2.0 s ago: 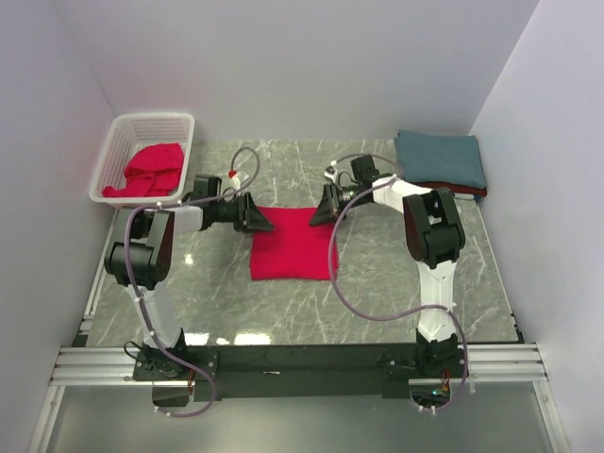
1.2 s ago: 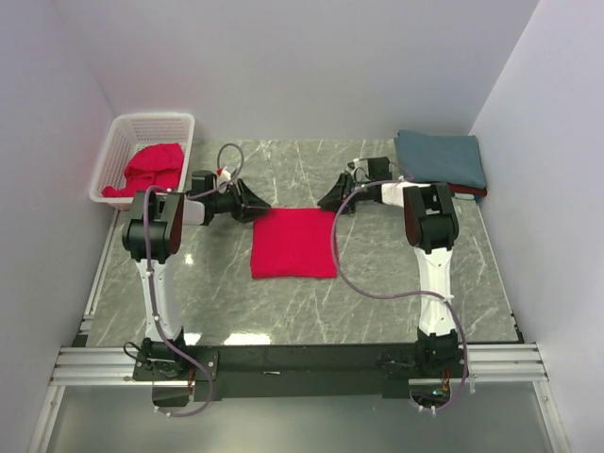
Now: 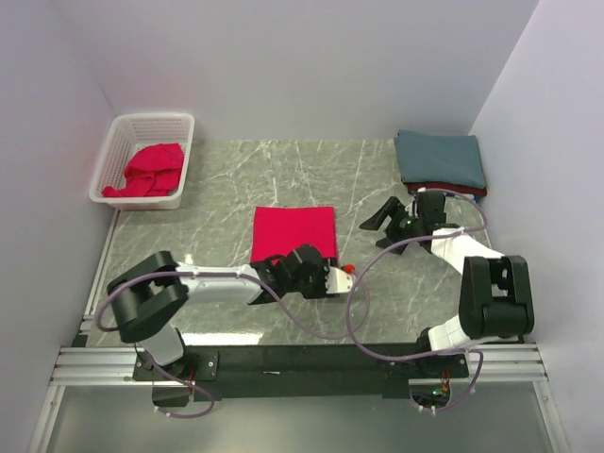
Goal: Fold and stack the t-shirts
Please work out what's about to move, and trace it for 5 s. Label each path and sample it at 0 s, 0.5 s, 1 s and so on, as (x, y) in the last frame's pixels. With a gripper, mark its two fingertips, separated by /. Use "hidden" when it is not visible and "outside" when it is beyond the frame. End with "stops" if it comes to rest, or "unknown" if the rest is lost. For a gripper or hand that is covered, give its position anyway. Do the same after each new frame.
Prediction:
folded red t-shirt: (293, 243) (294, 242) (295, 241) (295, 240) (295, 240) (295, 240) (296, 240) (296, 240) (297, 241) (307, 236) (328, 220)
robot's left gripper: (328, 270)/(329, 286) (333, 276)/(333, 283) (332, 265)/(332, 265) (334, 260)/(334, 260) (337, 255)/(337, 255) (333, 255)/(336, 270) (333, 263)/(334, 277) (333, 267)/(333, 267) (339, 258)/(339, 258) (335, 257)/(335, 261) (289, 229)/(302, 257)
robot's right gripper: (361, 226)/(375, 242) (359, 228)/(372, 245) (351, 230)/(363, 248) (331, 232)/(341, 249) (329, 235)/(333, 243) (326, 230)/(330, 237) (326, 230)/(330, 237) (324, 224)/(330, 237) (320, 221)/(326, 234) (323, 230)/(323, 230) (342, 195)/(342, 195)

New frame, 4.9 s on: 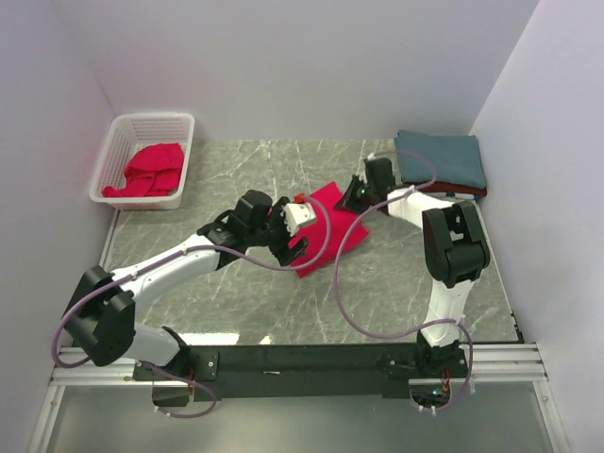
folded red t-shirt: (320, 228) (358, 187) (380, 158) (386, 151) (395, 141) (397, 137) (415, 134) (430, 131) (431, 136) (432, 143) (432, 150)
robot's left gripper: (294, 227)/(306, 253) (281, 237)/(297, 263) (278, 243)/(294, 269) (278, 244)/(293, 270) (278, 244)/(293, 270) (277, 246)/(292, 272) (277, 246)/(292, 272) (277, 250)/(292, 276) stops
robot's right gripper: (337, 208)/(337, 208) (371, 167)/(371, 167) (385, 135)/(385, 135) (389, 129)/(389, 129) (392, 121)/(392, 121) (398, 112)/(398, 112) (415, 109)/(415, 109) (444, 106)/(444, 106) (447, 116)/(447, 116) (455, 119)/(456, 119) (455, 119)/(471, 113)

